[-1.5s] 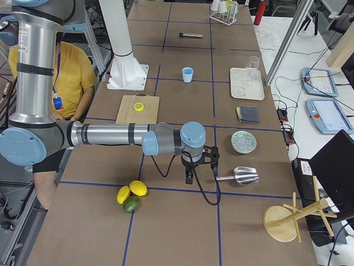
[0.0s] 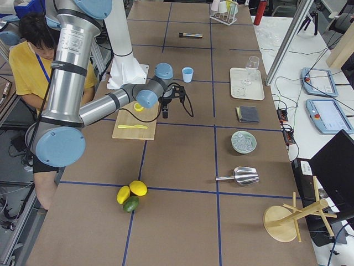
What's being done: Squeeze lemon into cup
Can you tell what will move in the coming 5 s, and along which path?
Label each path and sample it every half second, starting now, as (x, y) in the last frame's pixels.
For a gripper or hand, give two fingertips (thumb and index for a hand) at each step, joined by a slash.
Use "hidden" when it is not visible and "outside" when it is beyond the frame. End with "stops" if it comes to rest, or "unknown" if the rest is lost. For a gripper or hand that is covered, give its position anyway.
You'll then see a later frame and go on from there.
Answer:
yellow lemon slice: (139, 106) (139, 106) (139, 106) (139, 106) (139, 106) (140, 106) (141, 107) (142, 106) (144, 102) (148, 98) (168, 84)
hand on the left: outside (63, 109)/(64, 112) (63, 108)/(64, 112) (63, 108)/(65, 112) (62, 106)/(64, 111) (59, 103)/(60, 107) (56, 100)/(56, 103) (56, 99)/(55, 102) (61, 103)/(60, 106) (65, 107)/(64, 110) (60, 102)/(60, 106)
robot's right gripper: (163, 103)/(163, 116) (149, 97)/(149, 109) (143, 98)/(142, 109) (142, 101)/(142, 112) (141, 102)/(140, 113) (139, 102)/(137, 112) (140, 103)/(139, 112) (140, 104)/(140, 111) (140, 102)/(139, 108) (147, 96)/(145, 103) (163, 85)/(161, 92)

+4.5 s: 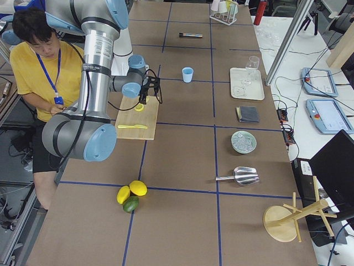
yellow lemon slice: (147, 99) (166, 85) (185, 71) (187, 70) (188, 68) hidden hidden hidden hidden hidden hidden
hand on the left: (65, 107)/(65, 111) (60, 102)/(60, 106) (55, 98)/(56, 102) (59, 101)/(60, 105) (63, 104)/(64, 108) (62, 102)/(64, 107) (58, 97)/(59, 101) (56, 98)/(58, 101) (57, 98)/(59, 101) stops
robot's left gripper: outside outside outside outside outside outside outside outside (199, 8)/(196, 11) (200, 21)/(198, 25) (199, 28)/(199, 32)
robot's right gripper: (146, 97)/(145, 104) (161, 86)/(159, 93) (184, 69)/(182, 76) (190, 64)/(188, 70) (188, 65)/(187, 71) (188, 65)/(186, 72) (189, 64)/(186, 73) (193, 70)/(189, 81) (194, 92)/(193, 105) (195, 109)/(196, 123) (195, 111)/(196, 125)

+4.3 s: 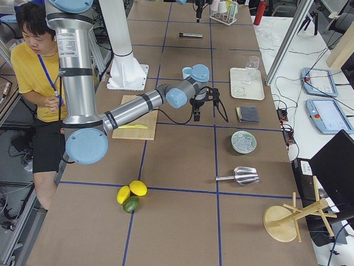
robot's left gripper: (199, 18)/(197, 21) (200, 25)/(199, 29) (199, 31)/(199, 36) (199, 32)/(198, 37) (199, 32)/(198, 37) (199, 32)/(198, 37) (199, 33)/(198, 37) (199, 34)/(198, 37) (197, 36)/(197, 38) (198, 35)/(197, 36) (203, 31)/(202, 33)
robot's right gripper: (195, 106)/(196, 119) (195, 111)/(196, 125) stops

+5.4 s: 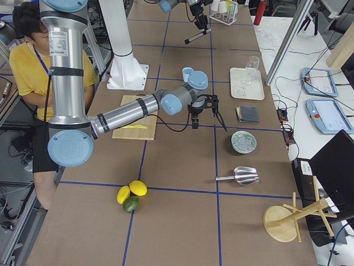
steel muddler with black tip: (198, 37) (196, 42) (195, 48) (193, 53) (192, 60) (191, 66) (190, 68) (189, 67) (195, 54) (201, 47) (205, 39)
robot's left gripper: (207, 32)/(206, 33) (204, 36)/(202, 38) (202, 39)/(200, 41) (198, 47)/(196, 49) (199, 53)/(197, 55) (198, 59)/(197, 61) (197, 60)/(195, 63) (196, 59)/(194, 62) (202, 43)/(199, 46) (215, 39)/(213, 42) (213, 37)/(212, 39)
robot's right gripper: (194, 113)/(194, 127) (193, 115)/(193, 130) (193, 117)/(193, 132) (193, 118)/(193, 133) stops

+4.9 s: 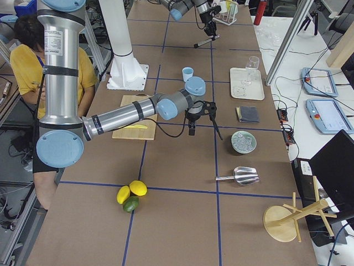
steel muddler with black tip: (206, 42) (199, 32) (196, 30) (195, 32) (195, 34) stops
hand on the left: (44, 88)/(47, 92) (42, 88)/(46, 92) outside outside outside outside outside outside outside outside (71, 106)/(74, 109)
robot's left gripper: (215, 39)/(214, 40) (206, 30)/(206, 31) (203, 30)/(202, 32) (203, 31)/(203, 33) (202, 34)/(202, 36) (201, 35)/(200, 37) (200, 35)/(200, 37) (201, 32)/(201, 37) (203, 26)/(202, 31) (211, 6)/(210, 12) outside/(208, 0)
robot's right gripper: (192, 119)/(191, 134) (191, 120)/(190, 134) (190, 120)/(190, 135) (190, 119)/(190, 134) (190, 119)/(190, 134) (190, 119)/(189, 134) (190, 120)/(189, 134) (190, 119)/(189, 134) (191, 129)/(191, 144) (204, 157)/(206, 175) (207, 169)/(208, 188)

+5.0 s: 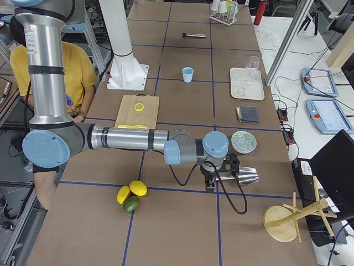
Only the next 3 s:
robot's left gripper: outside/(208, 0) outside outside outside/(203, 0) outside/(200, 0) stops
robot's right gripper: (206, 169)/(208, 188) (201, 166)/(203, 185) (198, 164)/(202, 182) (198, 159)/(201, 177) stops

